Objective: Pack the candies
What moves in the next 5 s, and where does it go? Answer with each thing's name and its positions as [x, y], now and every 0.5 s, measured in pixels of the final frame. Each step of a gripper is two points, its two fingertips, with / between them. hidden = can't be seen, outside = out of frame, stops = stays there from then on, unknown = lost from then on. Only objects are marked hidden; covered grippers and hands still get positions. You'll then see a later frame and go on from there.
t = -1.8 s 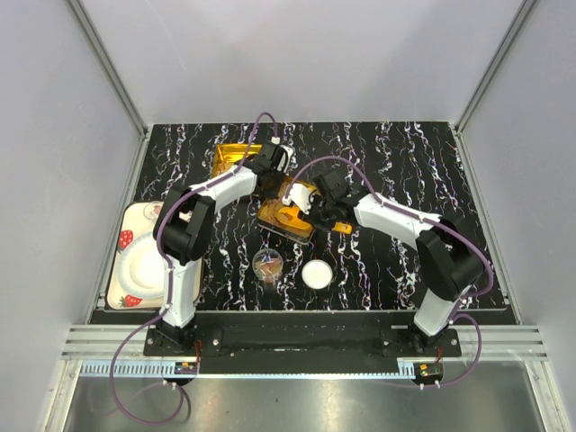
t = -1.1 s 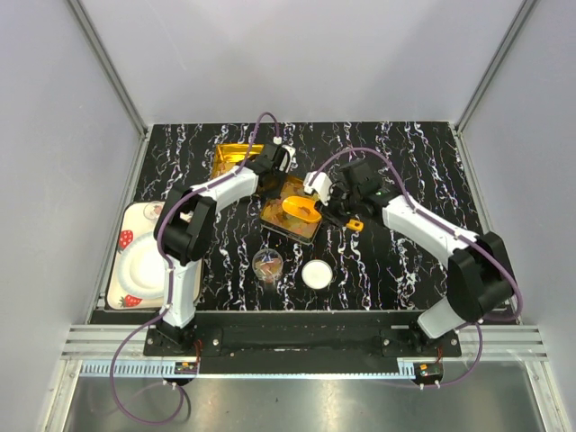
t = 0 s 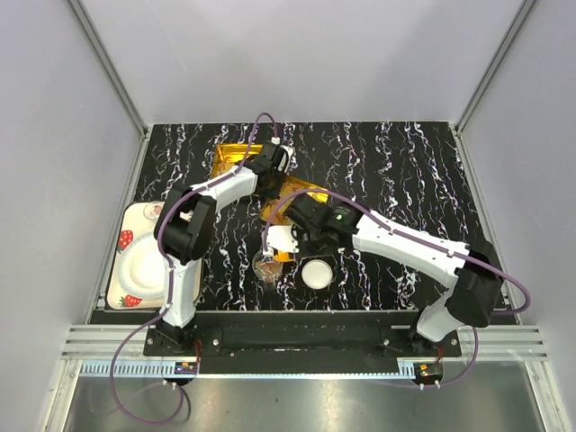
orange plastic scoop: [300, 251] [292, 255] [290, 255] [302, 231] [315, 207] [314, 204] [311, 203] [309, 203] [306, 207] stops
right gripper: [320, 250]/[320, 244] [310, 251]/[308, 245] [307, 252]/[305, 246] [319, 229]/[317, 223] [332, 206]/[330, 200] [329, 204]/[327, 198] [325, 203]/[324, 196] [322, 203]/[322, 197] [320, 209]/[320, 203] [321, 212]/[321, 206] [322, 213]/[322, 207]

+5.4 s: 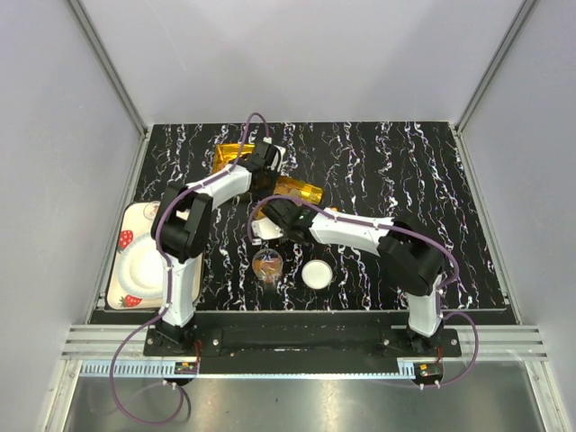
orange plastic scoop: [301, 212] [293, 213] [293, 218] [296, 220] [302, 215] [311, 215] [307, 240] [298, 253] [294, 256] [292, 258] [312, 248]
right gripper: [316, 215]/[316, 209] [308, 219]/[309, 213] [307, 226]/[309, 220] [311, 228]/[313, 222] [319, 225]/[322, 218] [333, 224]/[335, 218] [332, 244]/[332, 238] [320, 253]/[318, 246] [315, 255]/[314, 249] [313, 257]/[311, 250] [331, 249]/[330, 243]

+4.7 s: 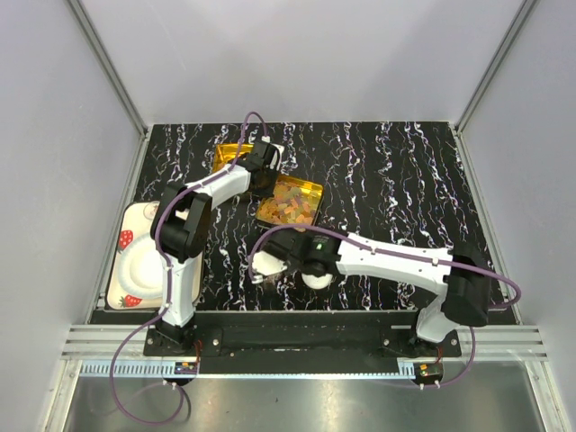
orange plastic scoop: [292, 258] [329, 239] [360, 221] [354, 218] [349, 216] [364, 197] [376, 173] [354, 176] [335, 180] [330, 173] [328, 171]
right gripper: [311, 257]/[310, 251] [346, 243]/[346, 237] [375, 230]/[377, 223] [368, 227]/[371, 221] [362, 224]/[365, 218] [374, 211]/[379, 206] [383, 192]/[389, 188] [365, 192]/[369, 187] [350, 195]/[354, 189] [349, 189]/[352, 184] [348, 187]/[352, 182]

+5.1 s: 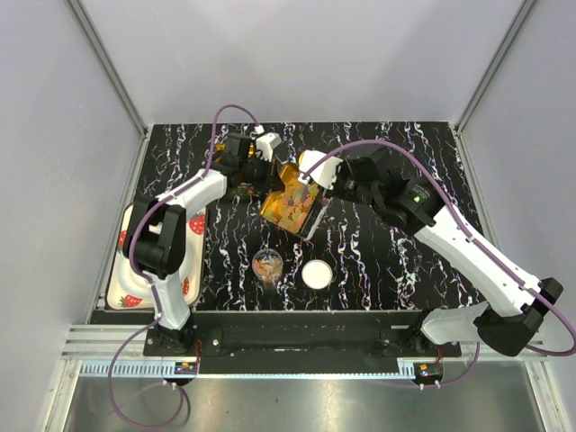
gold tin of gummy candies: [296, 200] [295, 199] [291, 198] [285, 196] [284, 196] [284, 196] [283, 196] [282, 195] stops
orange plastic scoop: [328, 171] [328, 172] [317, 179] [300, 188] [297, 191] [298, 191] [298, 193] [298, 195] [297, 197] [296, 201] [292, 198]
left gripper: [276, 185]/[284, 188] [273, 185]/[280, 187] [267, 184]/[274, 187] [260, 183]/[266, 186] [258, 183]/[265, 185] [258, 183]/[265, 185] [258, 183]/[264, 185] [256, 182]/[262, 185] stops
right gripper: [348, 187]/[352, 182] [348, 188]/[351, 182] [333, 189]/[336, 183] [313, 191]/[315, 184] [307, 193]/[309, 187] [304, 196]/[307, 189] [304, 198]/[307, 191] [304, 199]/[306, 193] stops

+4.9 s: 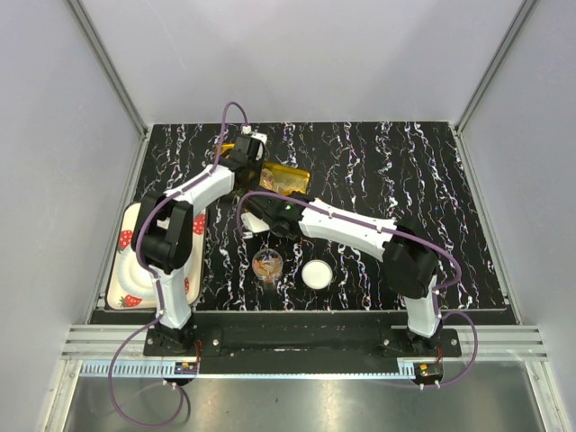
orange plastic scoop: [290, 202] [299, 189] [303, 183] [299, 189] [296, 194] [295, 195] [294, 196] [294, 196] [293, 195] [295, 192] [298, 187]
right gripper: [301, 205]/[303, 199] [304, 192]/[307, 186] [305, 186]/[307, 180] [302, 192]/[305, 185] [300, 196]/[303, 190] [301, 197]/[304, 191] [303, 199]/[306, 192] [304, 199]/[306, 192] [304, 198]/[307, 192] [303, 195]/[305, 188] [303, 190]/[305, 183]

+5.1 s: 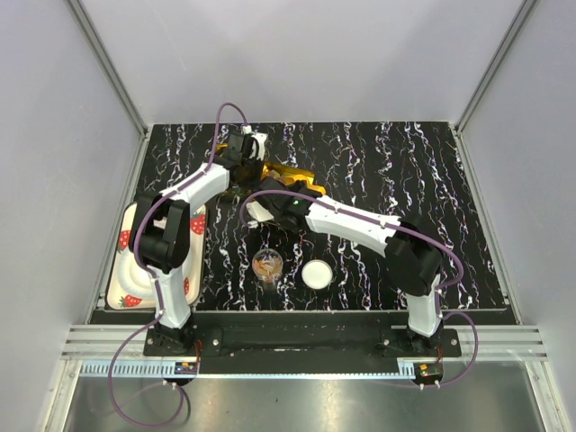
orange plastic scoop: [299, 185] [301, 177] [303, 177] [323, 171] [339, 199] [345, 206] [346, 203] [352, 182] [341, 164] [305, 176] [288, 187]
right gripper: [303, 188]/[306, 182] [304, 181]/[307, 174] [306, 182]/[309, 176] [331, 178]/[334, 172] [352, 208]/[355, 201] [360, 216]/[363, 210] [361, 214]/[364, 208] [367, 198]/[371, 192] [358, 182]/[363, 177] [324, 187]/[328, 181] [302, 193]/[305, 186]

